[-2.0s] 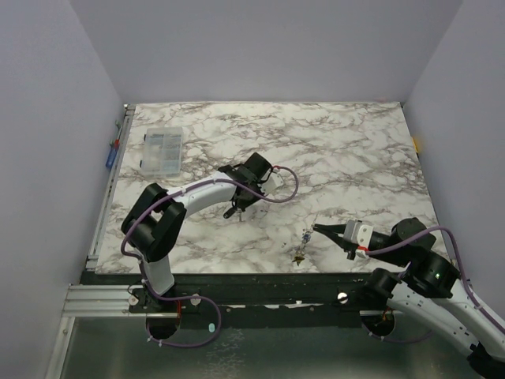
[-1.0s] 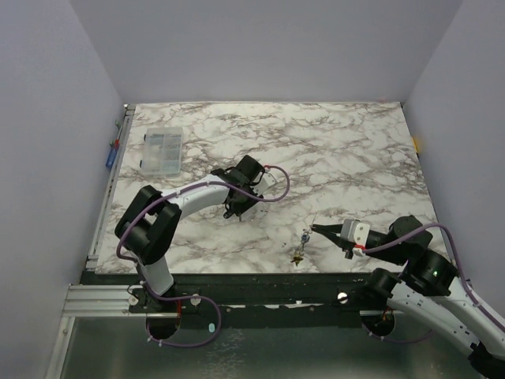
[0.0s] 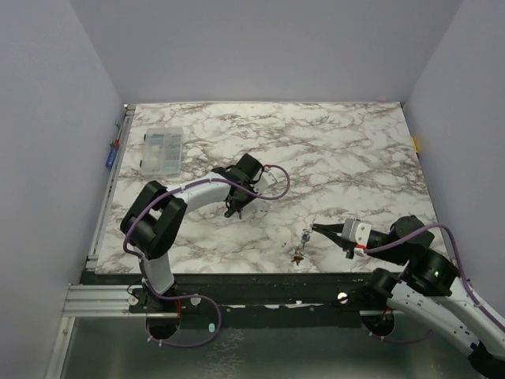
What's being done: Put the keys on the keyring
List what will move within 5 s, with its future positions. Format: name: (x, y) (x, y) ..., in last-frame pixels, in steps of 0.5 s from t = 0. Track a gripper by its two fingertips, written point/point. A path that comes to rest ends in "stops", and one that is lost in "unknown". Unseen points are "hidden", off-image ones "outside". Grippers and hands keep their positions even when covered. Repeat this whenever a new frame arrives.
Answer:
keyring with keys and blue tag: (302, 244) (302, 244) (299, 243) (297, 243) (298, 244) (298, 244) (298, 244) (298, 244) (298, 244) (296, 243) (287, 240)
small silver key: (264, 208) (264, 208) (264, 208) (264, 208) (264, 208) (264, 208) (264, 208) (264, 208) (264, 208) (265, 206) (268, 196)
robot's left gripper: (240, 206)/(240, 206) (242, 196)/(242, 196) (242, 177)/(242, 177) (233, 203)/(233, 203) (242, 202)/(244, 203) (242, 203)/(248, 204) (247, 204)/(254, 206) (245, 204)/(252, 206) (246, 205)/(249, 207) (247, 205)/(247, 205) (259, 185)/(259, 185)
robot's right gripper: (312, 225)/(312, 225) (312, 225)/(312, 225) (308, 224)/(308, 224) (305, 224)/(305, 224) (306, 225)/(306, 225) (306, 226)/(306, 226) (306, 226)/(306, 226) (307, 226)/(307, 226) (307, 226)/(307, 226) (307, 226)/(307, 226) (302, 226)/(302, 226)

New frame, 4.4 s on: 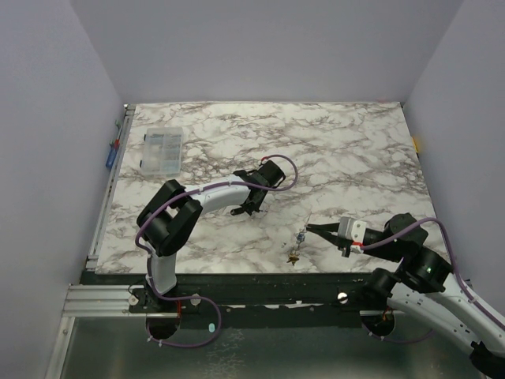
keyring with keys and blue tag: (298, 244) (289, 241) (279, 238) (269, 231) (267, 221) (267, 213) (267, 207) stops
small silver key: (264, 208) (267, 198) (270, 187) (273, 178) (276, 180) (279, 182) stops
robot's left gripper: (247, 206)/(247, 206) (256, 191)/(256, 191) (268, 168)/(268, 168) (271, 168)/(271, 168) (274, 171)/(274, 171) (277, 172)/(277, 172) (281, 177)/(281, 177) stops
robot's right gripper: (307, 226)/(307, 226) (304, 225)/(304, 225) (293, 222)/(293, 222) (275, 212)/(275, 212) (267, 202)/(267, 202) (269, 194)/(269, 194) (275, 187)/(275, 187) (277, 187)/(277, 187) stops

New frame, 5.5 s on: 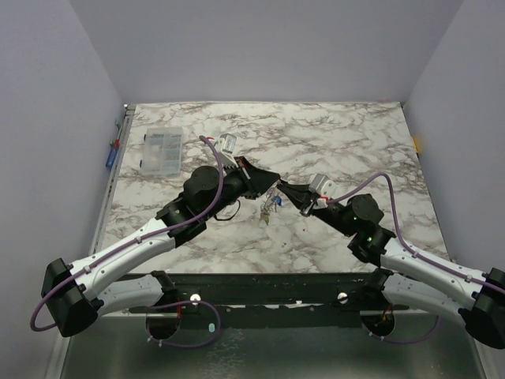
keyring with keys and blue tag: (271, 204) (271, 204) (271, 203) (272, 206) (274, 215) (276, 224) (278, 231) stops
small silver key: (279, 182) (280, 181) (280, 180) (280, 181) (280, 191) (281, 200) (283, 207) (288, 208) stops
robot's left gripper: (279, 174)/(279, 174) (279, 174)/(279, 174) (277, 175)/(277, 175) (273, 177)/(276, 177) (262, 173)/(272, 177) (265, 179)/(272, 191) (279, 200)/(280, 210) (285, 204)/(285, 212) (286, 206)/(286, 214) (287, 207)/(287, 212) (288, 208)/(288, 208)
robot's right gripper: (280, 183)/(280, 183) (281, 182)/(281, 182) (281, 182)/(281, 182) (282, 182)/(282, 182) (283, 185)/(283, 185) (284, 200)/(284, 200) (285, 211)/(285, 211) stops

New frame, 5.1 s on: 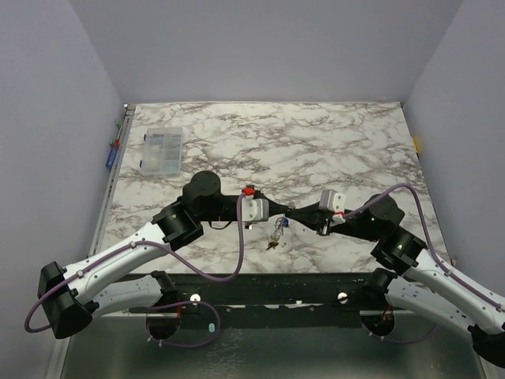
keyring with keys and blue tag: (279, 230) (281, 232) (281, 229) (279, 226) (277, 227) (279, 229) (278, 228) (276, 228) (279, 226) (286, 230) (287, 242)
small silver key: (289, 208) (290, 207) (289, 207) (286, 205) (283, 205) (282, 208) (280, 208) (279, 206) (281, 207) (289, 208) (290, 221)
robot's left gripper: (288, 208)/(288, 208) (288, 205)/(288, 205) (285, 204)/(285, 204) (284, 205)/(284, 205) (283, 208)/(283, 208) (282, 208)/(282, 208) (282, 208)/(282, 208) (282, 208)/(282, 208) (281, 202)/(283, 213) (271, 201)/(273, 215) (278, 207)/(277, 219)
robot's right gripper: (286, 213)/(286, 213) (285, 221)/(287, 210) (291, 221)/(294, 209) (288, 216)/(291, 205) (284, 210)/(287, 201) (283, 211)/(284, 205) (282, 210)/(282, 207) (281, 209)/(281, 209) (284, 209)/(284, 209) (289, 215)/(289, 215) (293, 229)/(293, 229)

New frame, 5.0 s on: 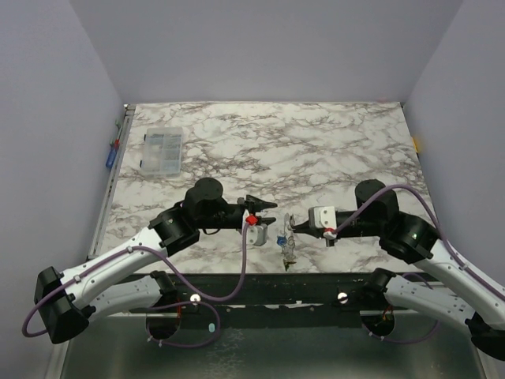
keyring with keys and blue tag: (287, 242) (289, 248) (290, 249) (290, 249) (286, 236) (284, 221) (284, 214) (283, 213) (283, 238) stops
small silver key: (290, 221) (290, 229) (290, 233) (293, 228) (288, 212) (285, 198) (285, 194) (288, 196) (285, 215) (285, 222) (280, 217)
robot's left gripper: (278, 207)/(277, 219) (290, 219)/(284, 234) (293, 229)/(288, 239) (290, 230)/(290, 231) (286, 217)/(286, 217) (283, 199)/(283, 200) (282, 192)/(283, 194) (266, 181)/(274, 197) (273, 200)/(276, 214) (285, 218)/(286, 231) (289, 223)/(289, 232)
robot's right gripper: (293, 229)/(293, 229) (293, 237)/(293, 237) (293, 236)/(293, 236) (293, 236)/(293, 236) (290, 222)/(290, 222) (288, 206)/(288, 206) (286, 196)/(286, 196) (290, 195)/(290, 195) (290, 215)/(290, 215) (289, 222)/(289, 222) (288, 226)/(288, 226)

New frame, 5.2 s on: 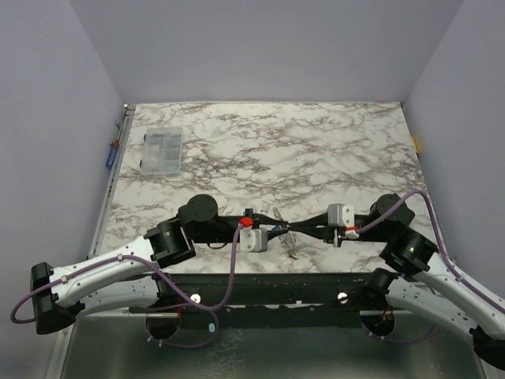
keyring with keys and blue tag: (286, 238) (286, 241) (286, 242) (285, 238) (283, 234) (279, 229) (281, 231) (277, 232) (282, 227) stops
small silver key: (278, 215) (282, 214) (286, 216) (283, 212) (279, 207) (282, 209) (280, 208) (278, 208) (282, 206) (286, 205) (289, 205)
robot's left gripper: (289, 224)/(289, 229) (288, 218)/(288, 228) (289, 222)/(289, 222) (285, 215)/(285, 215) (284, 213)/(284, 213) (283, 214)/(283, 214) (283, 214)/(283, 214) (281, 215)/(281, 215) (280, 207)/(281, 216) (283, 202)/(285, 210) (286, 205)/(286, 206)
robot's right gripper: (288, 226)/(288, 226) (288, 227)/(288, 227) (289, 224)/(289, 224) (291, 227)/(292, 210) (289, 219)/(290, 206) (285, 215)/(286, 207) (283, 215)/(283, 209) (281, 213)/(281, 213) (285, 210)/(285, 210) (288, 209)/(288, 209) (290, 207)/(290, 207)

